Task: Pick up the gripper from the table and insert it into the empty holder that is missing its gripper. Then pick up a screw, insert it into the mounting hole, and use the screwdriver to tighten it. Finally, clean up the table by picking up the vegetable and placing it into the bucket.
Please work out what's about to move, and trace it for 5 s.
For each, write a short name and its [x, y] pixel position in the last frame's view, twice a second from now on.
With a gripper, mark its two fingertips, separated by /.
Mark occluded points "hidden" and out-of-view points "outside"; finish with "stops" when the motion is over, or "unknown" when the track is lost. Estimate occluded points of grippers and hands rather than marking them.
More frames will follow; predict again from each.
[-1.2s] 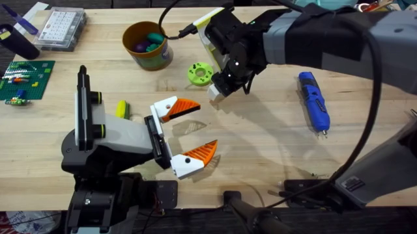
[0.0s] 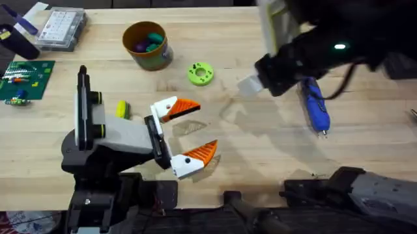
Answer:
robot's right gripper: [244, 85]/[260, 75] [214, 61]/[230, 51] [194, 70]/[205, 61] [187, 66]/[198, 58] [186, 69]/[197, 61] [187, 68]/[195, 62] [191, 66]/[191, 66] [191, 66]/[191, 66] [188, 67]/[193, 63] stops

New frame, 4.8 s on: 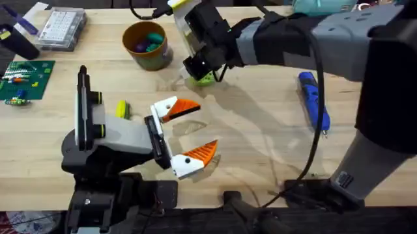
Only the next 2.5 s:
robot's right gripper: [186, 70]/[192, 66] [188, 68]/[193, 64] [189, 68]/[193, 64] [191, 68]/[191, 68] [192, 68]/[192, 68] [194, 54]/[194, 54]

